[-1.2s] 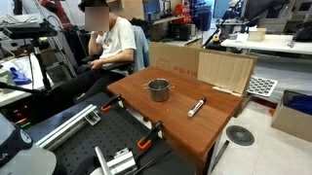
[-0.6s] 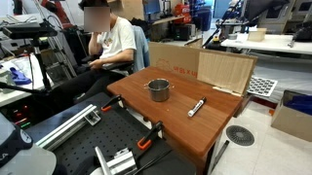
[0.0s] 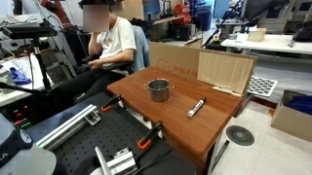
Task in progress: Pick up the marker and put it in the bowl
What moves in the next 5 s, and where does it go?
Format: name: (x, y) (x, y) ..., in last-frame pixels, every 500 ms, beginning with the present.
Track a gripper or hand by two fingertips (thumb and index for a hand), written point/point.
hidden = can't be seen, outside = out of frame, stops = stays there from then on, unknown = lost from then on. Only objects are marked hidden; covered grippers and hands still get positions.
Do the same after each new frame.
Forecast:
white marker with black cap: (197, 107) (197, 107) (197, 107) (197, 107) (197, 107) (197, 107) (197, 107) (197, 107) (200, 108) (203, 107) (206, 96)
human hand on the left: (98, 29)/(97, 24) (101, 25)/(99, 21) (94, 26)/(92, 23) (60, 47)/(57, 46) (39, 53)/(34, 52) (28, 54)/(22, 54) (16, 56)/(10, 57) (14, 56)/(8, 57) (21, 56)/(16, 57) stops
human hand on the right: (88, 63)/(88, 67) (86, 59)/(85, 65) (83, 60)/(83, 66) (61, 50)/(56, 57) (30, 56)/(25, 60) (24, 57)/(18, 60) (17, 58)/(11, 60) (17, 60)/(10, 63) (16, 62)/(10, 64) stops
gripper: outside/(113, 5) (146, 23)/(131, 24) (186, 41)/(163, 39) (205, 61)/(180, 57) (209, 84)/(186, 78) (211, 96)/(189, 89) (214, 104)/(192, 97) (214, 110)/(194, 103) (211, 107)/(202, 104) (210, 106)/(205, 104) (216, 94)/(210, 92)

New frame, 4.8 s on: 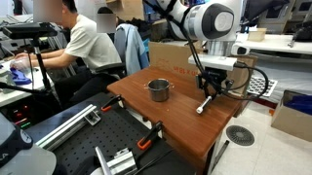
white marker with black cap: (205, 104) (208, 85) (192, 71) (177, 71) (170, 64) (161, 71) (159, 81) (160, 84) stops
human hand on the left: (20, 56)/(15, 57) (24, 55)/(19, 57) (18, 56)/(12, 57) (20, 57)/(14, 58) (25, 56)/(21, 58) (24, 58)/(19, 59) stops
gripper: (214, 101)/(208, 99) (217, 80)/(211, 79) (199, 65)/(194, 64) (183, 63)/(178, 63) (174, 56)/(169, 57) (165, 64)/(160, 64) (163, 74)/(158, 74) (168, 77)/(159, 76) (176, 72)/(158, 71) (173, 64)/(155, 63) (172, 53)/(154, 53)

